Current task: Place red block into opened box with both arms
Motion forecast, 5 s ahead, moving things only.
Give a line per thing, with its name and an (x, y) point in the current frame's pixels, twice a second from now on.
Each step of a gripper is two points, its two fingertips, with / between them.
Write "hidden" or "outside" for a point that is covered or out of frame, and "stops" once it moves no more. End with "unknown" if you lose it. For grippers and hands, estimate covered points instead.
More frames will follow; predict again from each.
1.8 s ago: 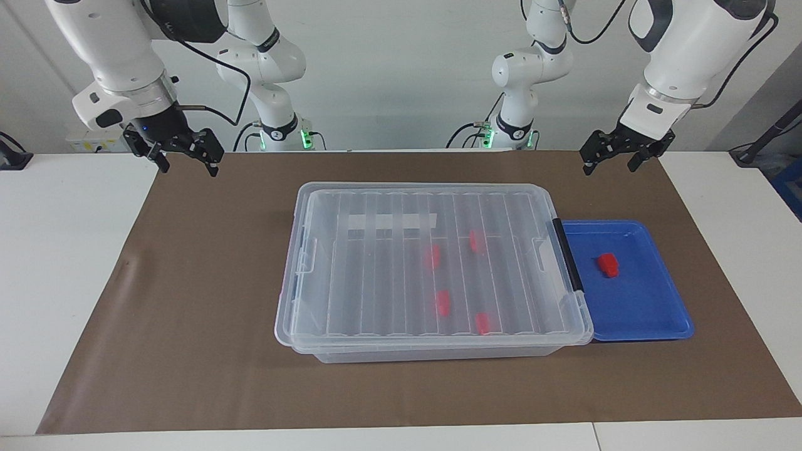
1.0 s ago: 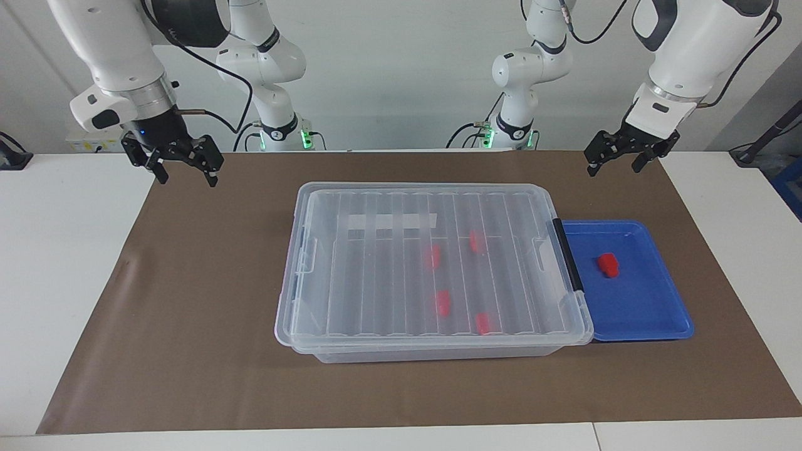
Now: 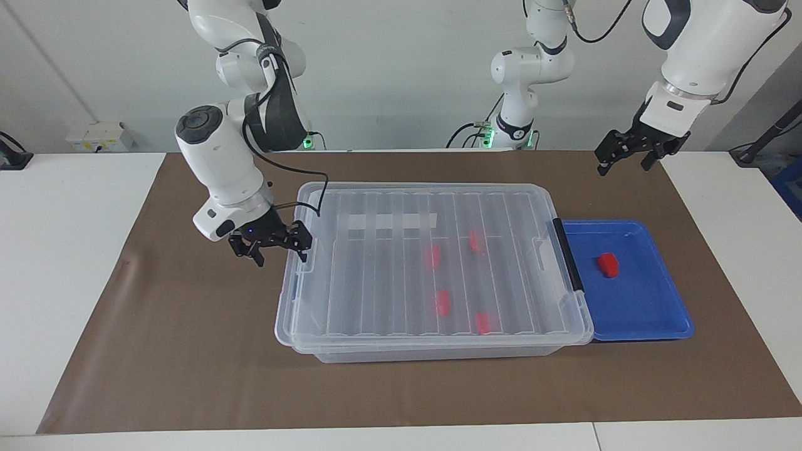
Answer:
clear plastic lid: (429, 262) (427, 262) (407, 262) (387, 262) (360, 261) (341, 261) (333, 261) (329, 261) (327, 261) (319, 261) (318, 261)
red block: (608, 264) (608, 264) (608, 264) (608, 264) (608, 264) (608, 264) (608, 264) (608, 265) (610, 265) (624, 223) (581, 209)
robot's left gripper: (605, 171)/(645, 166) (603, 171)/(643, 166) (607, 177)/(648, 171) (604, 206)/(642, 200) (612, 246)/(645, 238) (603, 259)/(633, 251) (595, 263)/(623, 256) (602, 263)/(613, 261) (612, 257)/(623, 254) (621, 216)/(635, 214) (567, 203)/(580, 199)
robot's right gripper: (263, 263)/(302, 259) (253, 263)/(294, 260) (232, 264)/(274, 262) (212, 262)/(254, 261) (190, 261)/(234, 260) (172, 258)/(216, 259) (162, 256)/(206, 257) (155, 249)/(200, 251) (152, 249)/(197, 251) (143, 247)/(190, 250) (138, 207)/(186, 211)

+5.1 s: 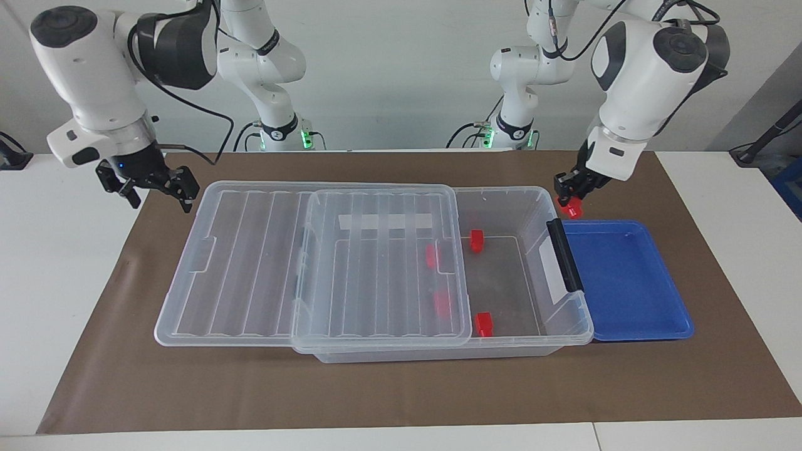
red block: (571, 207) (535, 228) (512, 249) (492, 273) (495, 281) stops
robot's left gripper: (556, 202)/(569, 198) (528, 224)/(540, 219) (507, 245)/(518, 241) (484, 275)/(495, 270) (487, 281)/(499, 277) (479, 282)/(510, 270) (485, 278)/(516, 265) (495, 262)/(527, 248) (527, 225)/(563, 211) (561, 196)/(599, 184) (568, 160)/(608, 152)
robot's right gripper: (142, 194)/(188, 199) (151, 172)/(193, 181) (152, 172)/(194, 181) (152, 172)/(194, 181) (155, 172)/(197, 180) stops

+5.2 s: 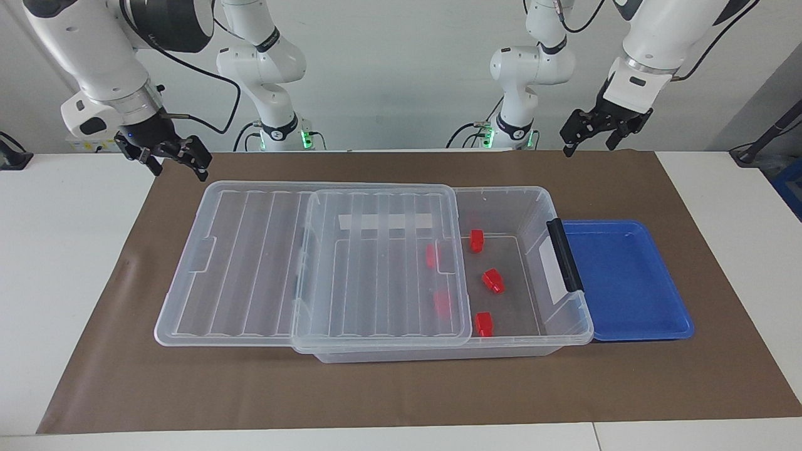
clear plastic lid: (318, 261) (318, 261) (318, 261) (318, 261) (318, 261) (318, 261) (318, 261) (318, 261) (323, 261) (334, 262) (369, 262)
robot's left gripper: (570, 153)/(609, 146) (583, 167)/(623, 163) (583, 178)/(622, 173) (584, 179)/(623, 175) (591, 179)/(631, 177) (597, 183)/(639, 180) stops
robot's right gripper: (160, 172)/(203, 178) (160, 172)/(203, 178) (160, 172)/(203, 178) (160, 172)/(203, 178) (160, 172)/(203, 178) (160, 172)/(203, 178) (153, 199)/(182, 198) (158, 233)/(158, 233) (170, 255)/(170, 255) (197, 260)/(197, 260) (231, 261)/(231, 261)

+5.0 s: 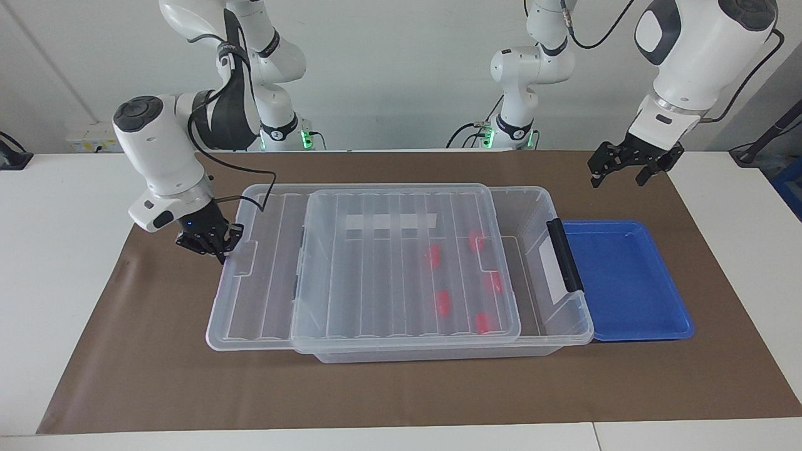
clear plastic lid: (366, 262) (400, 261) (420, 261) (426, 261) stops
robot's right gripper: (229, 261)/(230, 261) (261, 258)/(261, 258) (279, 256)/(280, 256) (289, 254)/(290, 254) (258, 257)/(282, 256) (176, 228)/(218, 231) (153, 179)/(195, 183) (162, 181)/(207, 182) (159, 181)/(206, 183) (164, 177)/(209, 181) (169, 176)/(213, 180)

